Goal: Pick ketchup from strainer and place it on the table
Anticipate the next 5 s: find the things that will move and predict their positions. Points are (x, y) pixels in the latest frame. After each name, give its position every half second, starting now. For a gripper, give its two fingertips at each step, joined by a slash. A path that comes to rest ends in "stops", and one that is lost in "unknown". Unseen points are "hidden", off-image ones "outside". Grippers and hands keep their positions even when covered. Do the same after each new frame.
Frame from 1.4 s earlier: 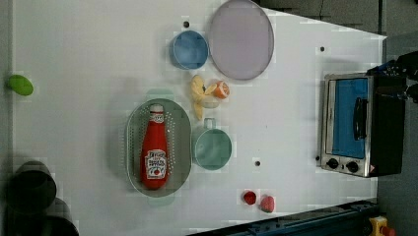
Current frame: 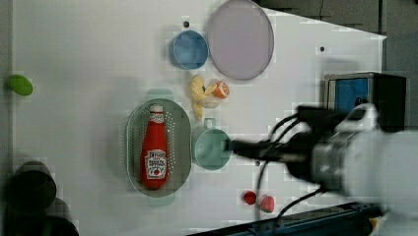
red ketchup bottle: (155, 149) (155, 149) (155, 149) (155, 148) (156, 148) (161, 151) (175, 157) (209, 150) (273, 101) (323, 86) (330, 94)
black robot gripper: (226, 145)/(233, 147) (162, 178)/(170, 182) (152, 175)/(163, 177) (145, 166)/(164, 168) (141, 160)/(166, 161) (148, 163)/(169, 164) (159, 171)/(178, 173) (192, 166)/(211, 171) (256, 109)/(277, 121) (308, 87)/(330, 103) (317, 93)/(337, 107)

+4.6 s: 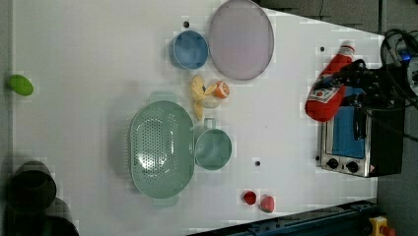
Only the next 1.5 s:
red ketchup bottle: (329, 85) (329, 95) (301, 111) (281, 123)
black robot gripper: (314, 85)/(336, 101) (316, 94)/(336, 108) (290, 110)/(308, 123) (272, 121)/(288, 134)

